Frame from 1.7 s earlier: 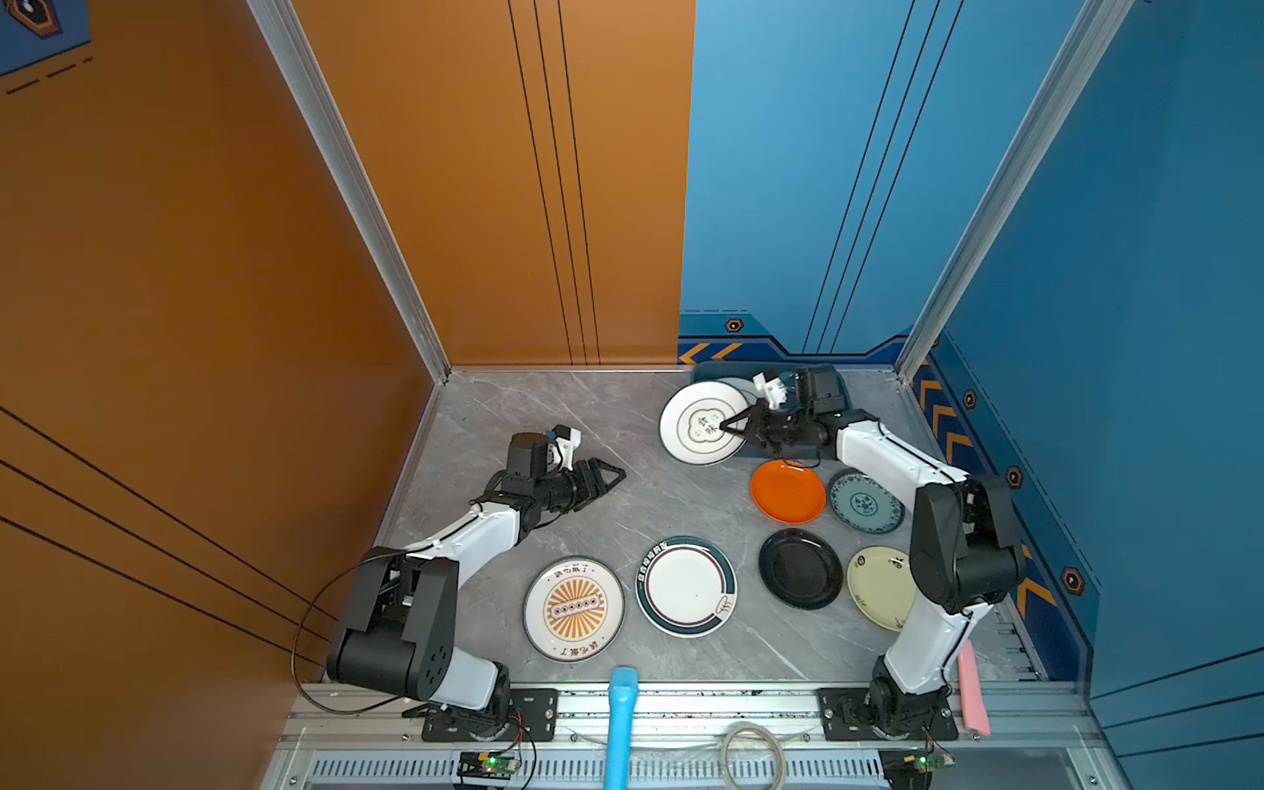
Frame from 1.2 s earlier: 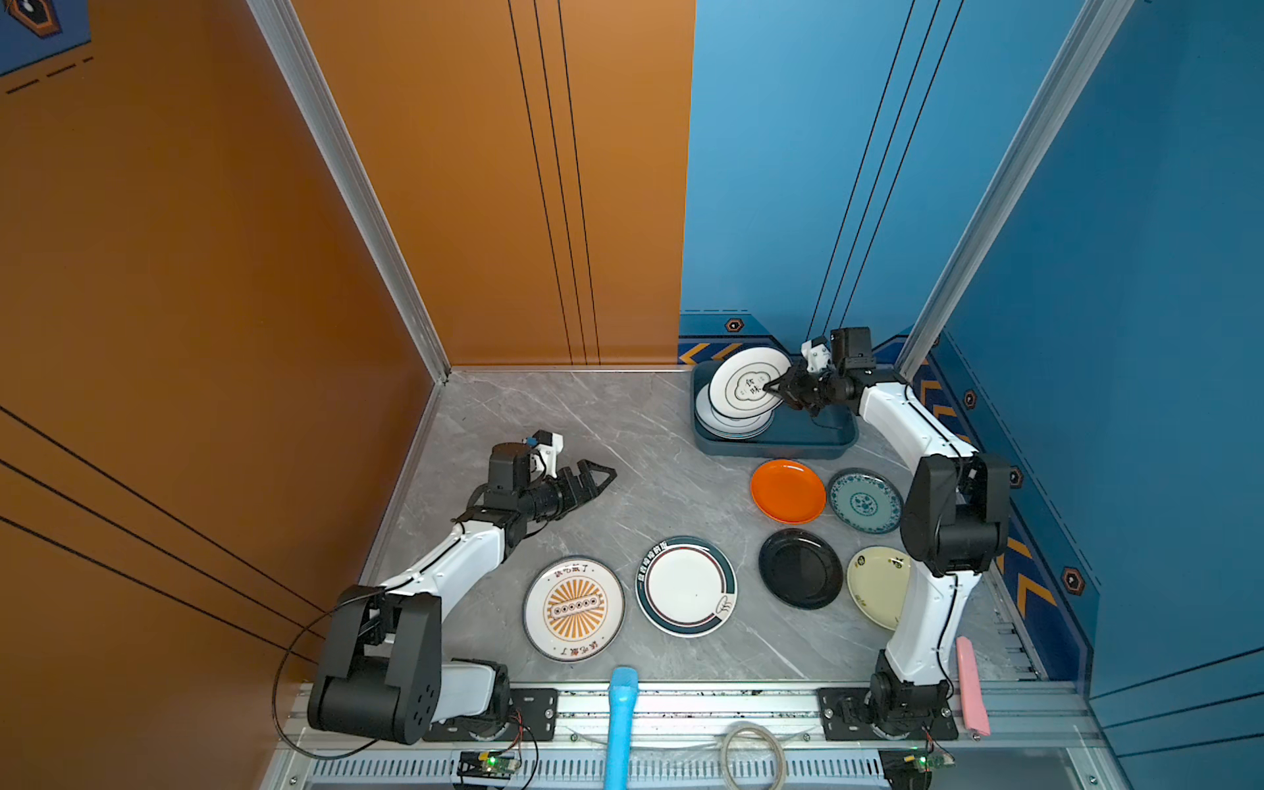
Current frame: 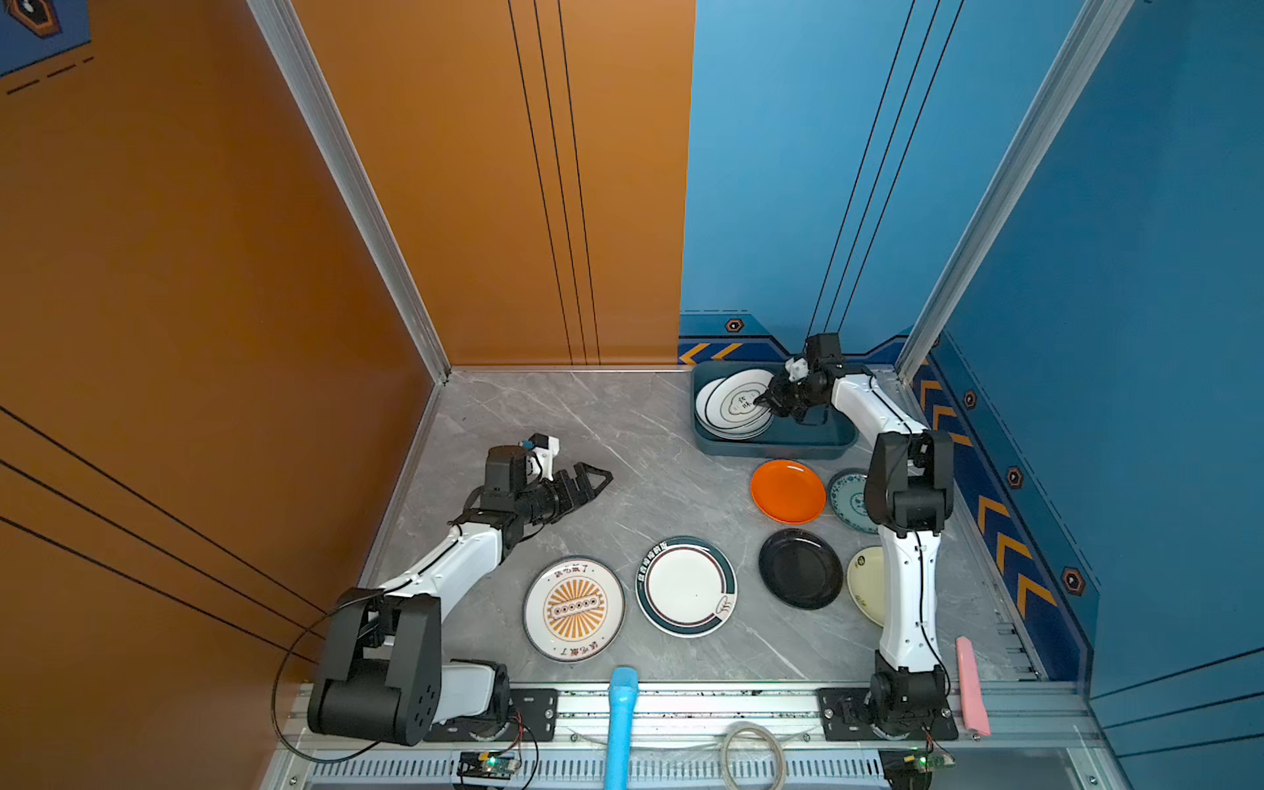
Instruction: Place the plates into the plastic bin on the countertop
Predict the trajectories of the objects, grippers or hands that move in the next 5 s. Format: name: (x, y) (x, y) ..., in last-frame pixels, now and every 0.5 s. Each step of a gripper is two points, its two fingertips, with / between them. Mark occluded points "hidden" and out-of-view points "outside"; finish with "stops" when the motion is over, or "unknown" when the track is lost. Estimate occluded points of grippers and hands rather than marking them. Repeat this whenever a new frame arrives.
orange plate: (788, 492) (788, 492) (788, 492) (788, 492) (788, 492) (788, 492) (788, 492) (788, 492) (788, 492) (786, 495) (758, 498)
robot's left gripper: (583, 495)/(611, 477) (584, 498)/(612, 480) (586, 501)/(615, 484) (599, 502)/(629, 488) (679, 509)/(713, 504) (740, 506)/(771, 502) (745, 502)/(775, 498) (749, 499)/(772, 496) (754, 497)/(766, 495) (752, 496)/(757, 495) (728, 493)/(730, 492)
robot's right gripper: (756, 403)/(758, 404) (755, 407)/(762, 413) (760, 408)/(773, 416) (763, 410)/(779, 419) (795, 398)/(816, 409) (798, 422)/(818, 433) (804, 438)/(823, 450) (807, 435)/(825, 447) (806, 439)/(824, 452) (805, 447)/(823, 459) (804, 452)/(822, 463)

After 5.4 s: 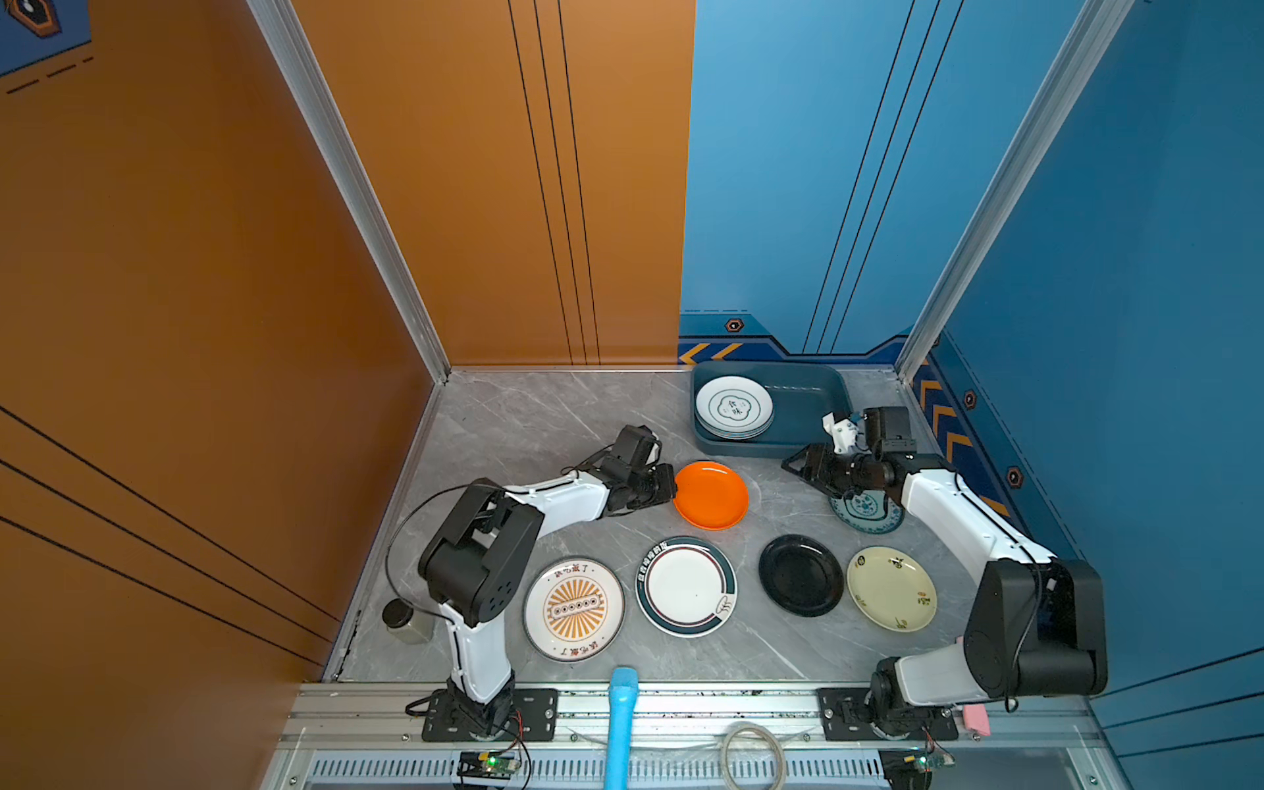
orange plate: (709, 496) (697, 476) (695, 476) (692, 469) (780, 389) (804, 391) (807, 411) (806, 415) stops
robot's left gripper: (675, 488)/(677, 488) (659, 468)/(661, 468) (659, 469)/(660, 469) (654, 468)/(661, 467) (613, 487)/(649, 479) (578, 493)/(614, 480) stops
robot's right gripper: (782, 466)/(798, 476) (732, 480)/(747, 487) (715, 481)/(723, 486) (715, 472)/(717, 473) (800, 398)/(802, 399) (826, 396)/(828, 398) (830, 417)/(832, 418) (826, 418)/(828, 419) (829, 422)/(835, 426) (834, 429)/(843, 435) (844, 422)/(856, 429)

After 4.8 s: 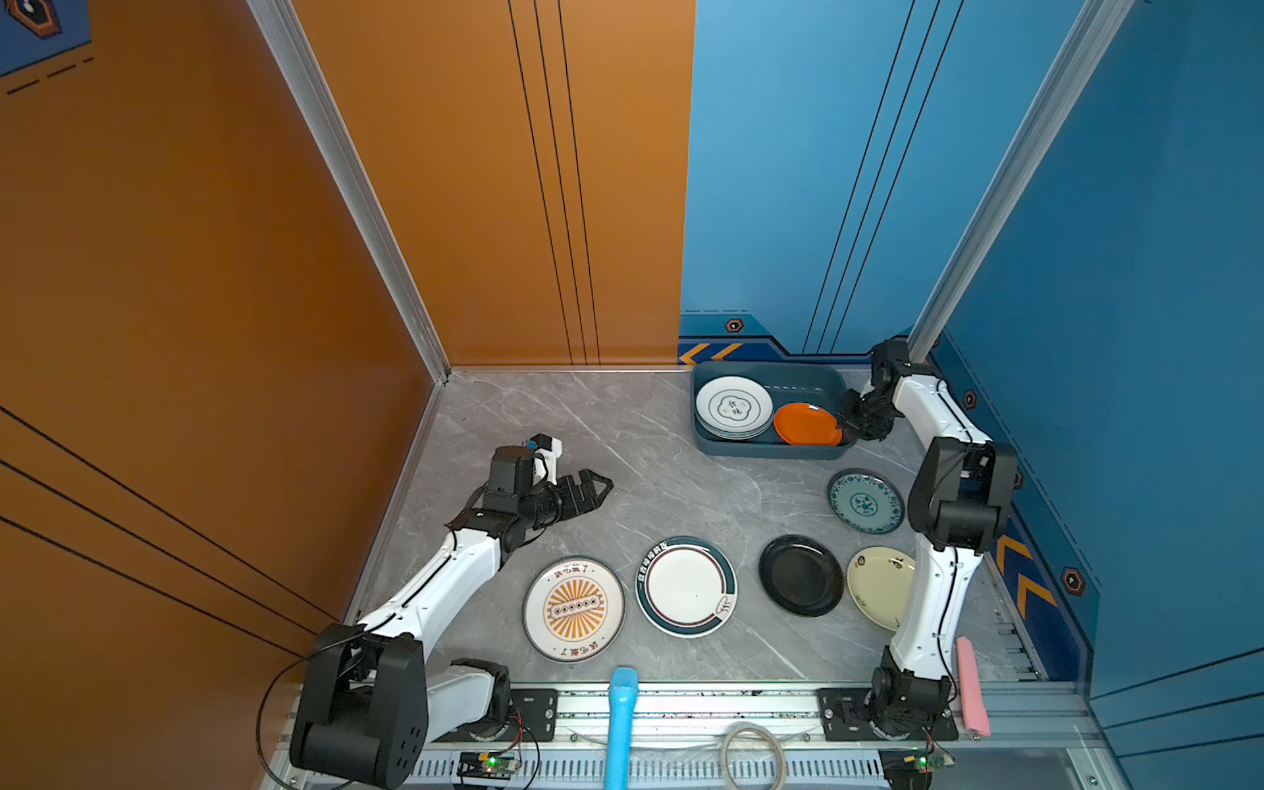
teal patterned plate: (865, 502) (865, 502) (865, 502) (865, 502) (865, 502) (865, 502) (865, 502) (865, 502) (863, 503) (843, 509) (789, 507)
robot's left gripper: (576, 498)/(611, 484) (608, 500)/(644, 491) (695, 495)/(735, 495) (737, 495)/(777, 493) (779, 495)/(817, 491) (811, 508)/(844, 505) (825, 504)/(848, 500) (830, 502)/(845, 499) (830, 501)/(837, 500) (823, 500)/(825, 500) (752, 499)/(754, 499)
robot's right gripper: (839, 426)/(850, 433) (844, 417)/(859, 427) (821, 425)/(845, 441) (829, 446)/(853, 462) (849, 461)/(872, 480) stops

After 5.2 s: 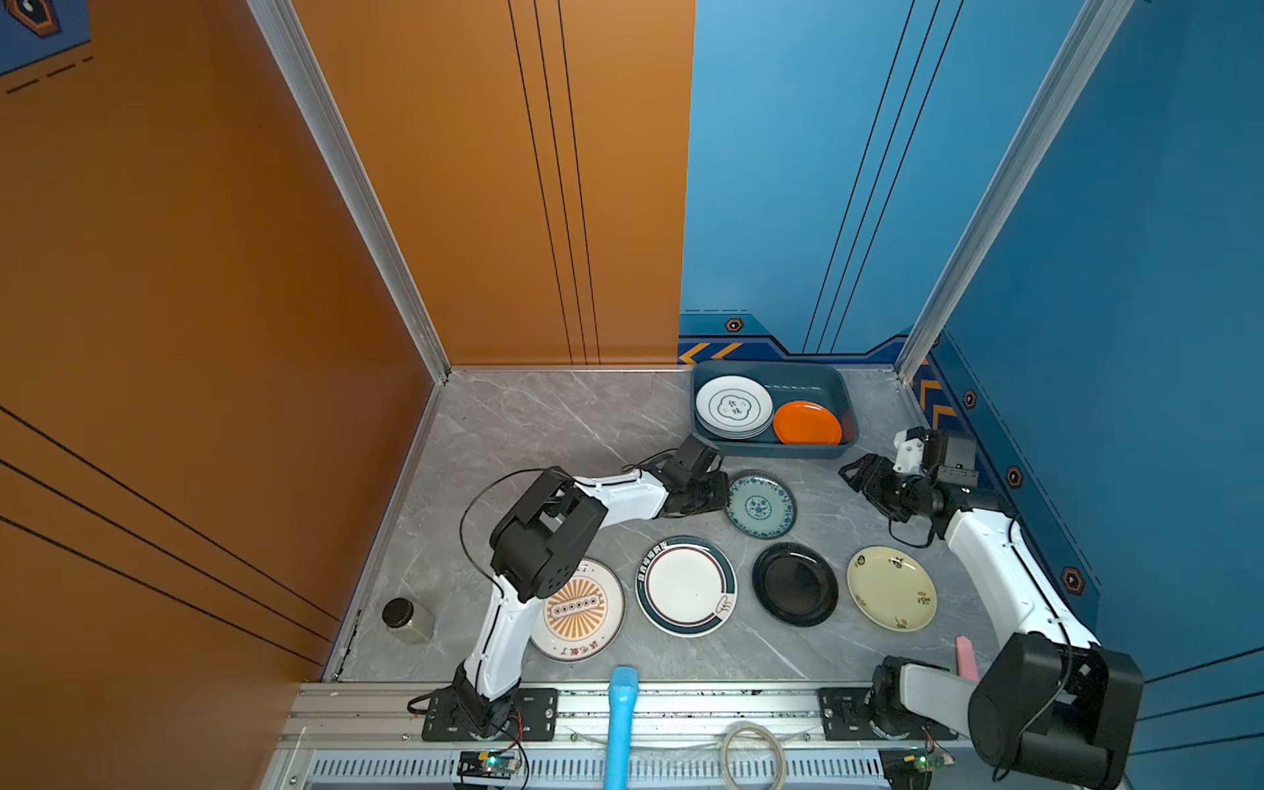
teal patterned plate: (758, 504) (695, 508) (659, 489) (634, 477) (642, 479) (653, 476) (675, 466) (731, 434) (792, 403) (812, 406) (812, 418)
robot's left gripper: (726, 498)/(728, 497) (662, 504)/(663, 503) (610, 491)/(612, 490) (598, 482)/(600, 481) (611, 481)/(613, 480) (622, 470)/(624, 469) (623, 478)/(632, 473) (600, 486)/(632, 471) (584, 486)/(615, 469) stops
robot's right gripper: (841, 472)/(863, 490) (807, 478)/(831, 492) (762, 485)/(786, 495) (716, 461)/(734, 471) (687, 457)/(703, 466) (664, 468)/(674, 473) (669, 474)/(672, 476) (744, 433)/(747, 435) (805, 394)/(809, 397) (822, 408)/(826, 411) (820, 425)/(824, 428)

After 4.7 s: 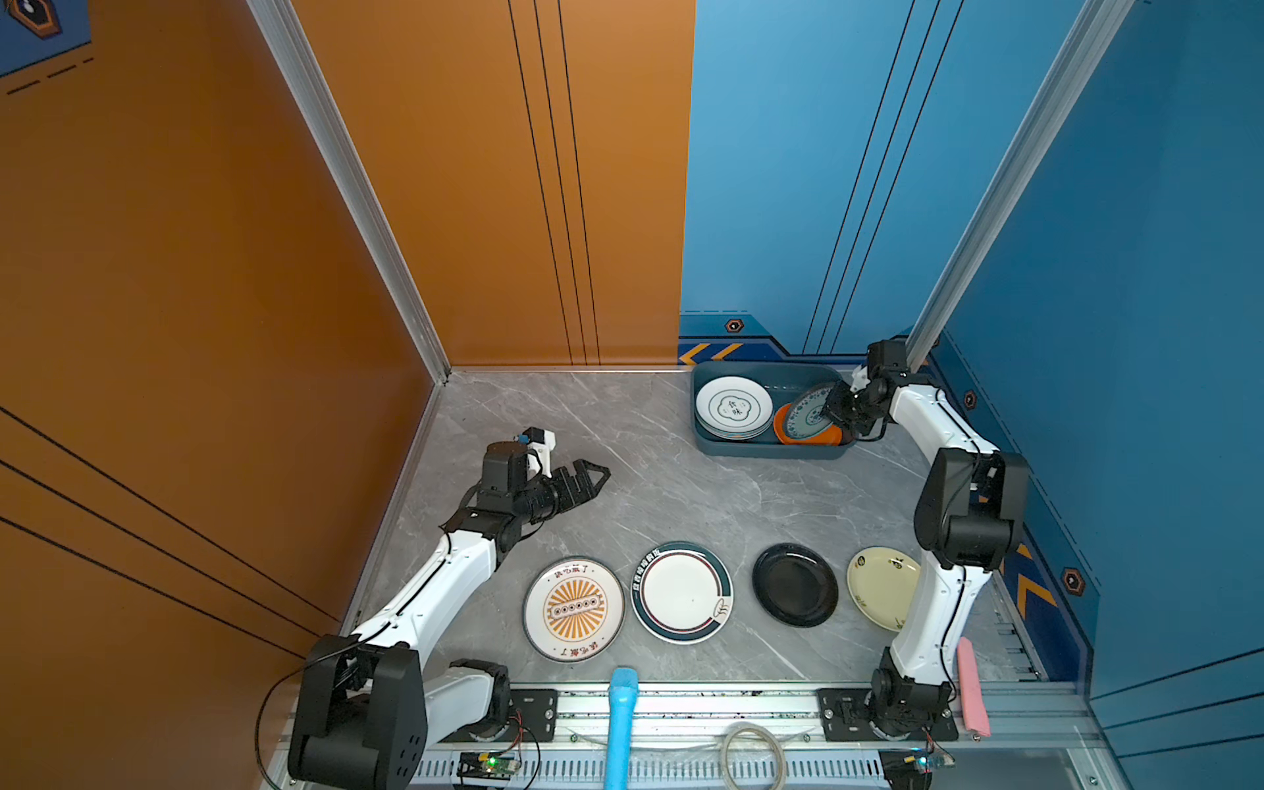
black plate: (796, 585) (796, 585) (796, 585) (796, 585) (796, 585) (796, 585) (796, 585) (796, 585) (796, 591) (782, 580) (734, 523)
robot's left gripper: (575, 489)/(608, 472) (574, 490)/(607, 473) (574, 496)/(606, 479) (572, 499)/(606, 484) (637, 498)/(676, 500) (725, 518)/(756, 529) (752, 540)/(774, 550) (759, 555)/(772, 562) (763, 563)/(766, 565) (758, 557)/(760, 557) (702, 502)/(704, 503)
robot's right gripper: (822, 414)/(826, 416) (821, 425)/(824, 428) (825, 431)/(836, 438) (845, 420)/(864, 429) (835, 432)/(855, 442) (823, 479)/(841, 490) (832, 479)/(850, 490) (831, 481)/(849, 492) (831, 480)/(849, 491) (829, 482)/(847, 493) (805, 478)/(825, 495)

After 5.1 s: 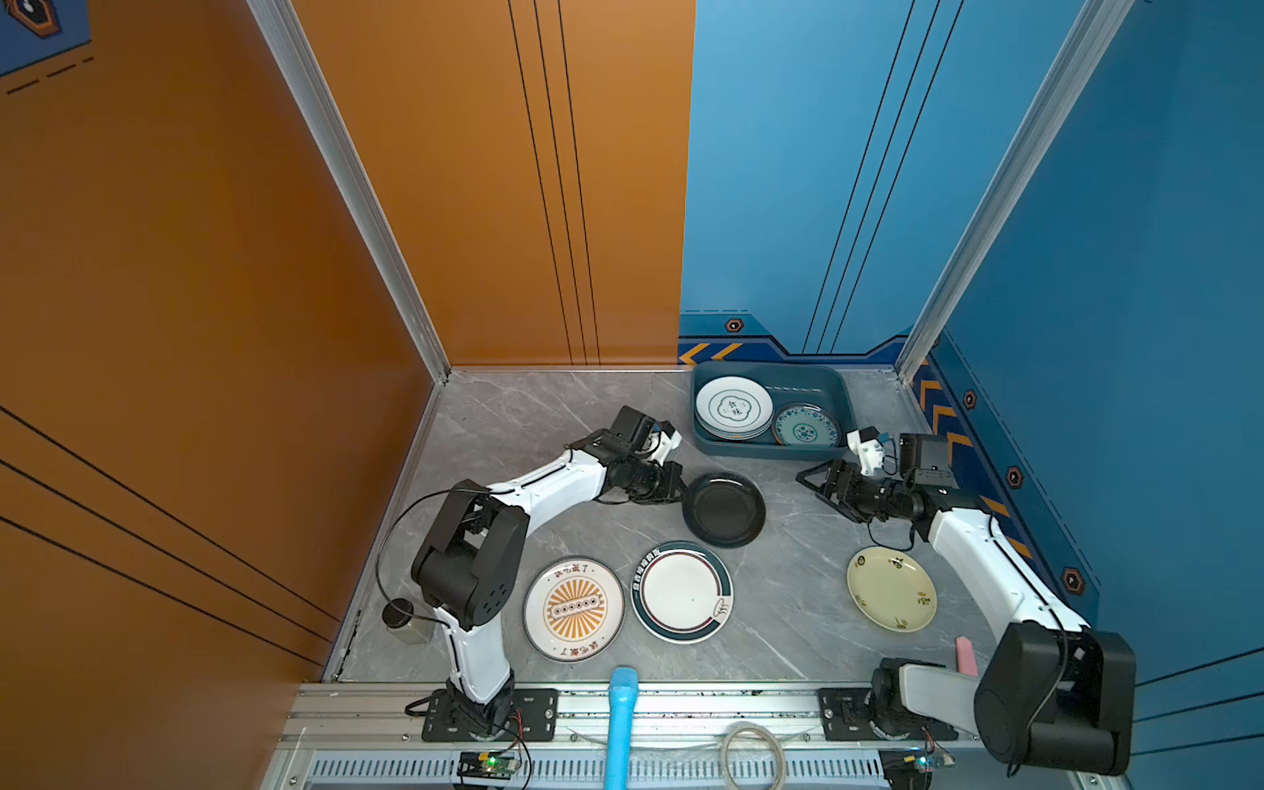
black plate: (723, 510) (711, 488) (707, 485) (703, 480) (725, 440) (796, 395) (812, 403) (810, 414) (811, 422) stops
robot's left gripper: (689, 496)/(691, 496) (674, 480)/(676, 479) (673, 478)/(675, 478) (665, 475)/(669, 474) (631, 481)/(666, 473) (578, 495)/(613, 482) stops
robot's right gripper: (797, 478)/(815, 493) (751, 488)/(766, 501) (724, 485)/(729, 489) (719, 477)/(721, 479) (744, 438)/(747, 439) (815, 395)/(818, 398) (832, 403)/(835, 405) (827, 416)/(830, 418) (826, 421)/(837, 427) (833, 427)/(847, 434) (829, 424)/(847, 431)

